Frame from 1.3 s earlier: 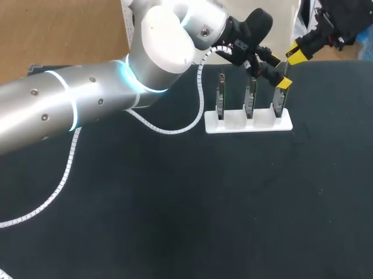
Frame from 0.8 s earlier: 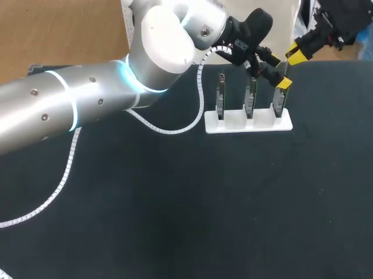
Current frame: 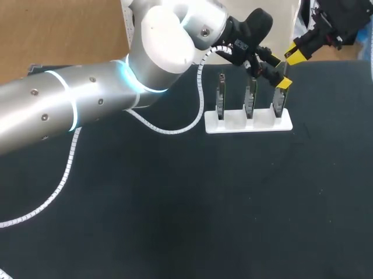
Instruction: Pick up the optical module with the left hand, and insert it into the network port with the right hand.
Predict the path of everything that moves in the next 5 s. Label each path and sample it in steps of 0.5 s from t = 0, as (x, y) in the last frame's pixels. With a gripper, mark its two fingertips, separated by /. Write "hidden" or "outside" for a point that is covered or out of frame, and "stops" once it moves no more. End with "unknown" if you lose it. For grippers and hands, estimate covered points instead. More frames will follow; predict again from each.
small silver optical module: (286, 65) (286, 66) (287, 66) (287, 65) (287, 67) (286, 69) (286, 73) (286, 75) stops
robot's right gripper: (287, 61)/(286, 58) (288, 62)/(286, 58) (287, 62)/(286, 58) (289, 60)/(288, 57) (288, 63)/(286, 60) (288, 65)/(286, 62) (289, 67)/(285, 60) (295, 69)/(286, 50) (296, 64)/(289, 50) (289, 58)/(288, 57) (285, 61)/(285, 61)

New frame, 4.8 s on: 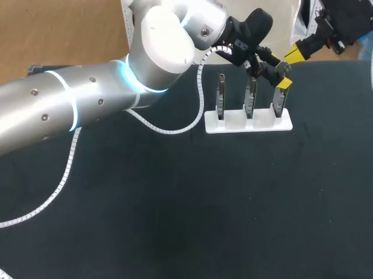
robot's right gripper: (286, 60)/(286, 60) (285, 63)/(285, 63) (283, 67)/(283, 66) (284, 68)/(284, 68) (283, 70)/(283, 70) (284, 66)/(284, 65) (284, 68)/(284, 68) (284, 69)/(284, 69) (284, 71)/(284, 71) (284, 64)/(284, 64) (289, 63)/(289, 63)

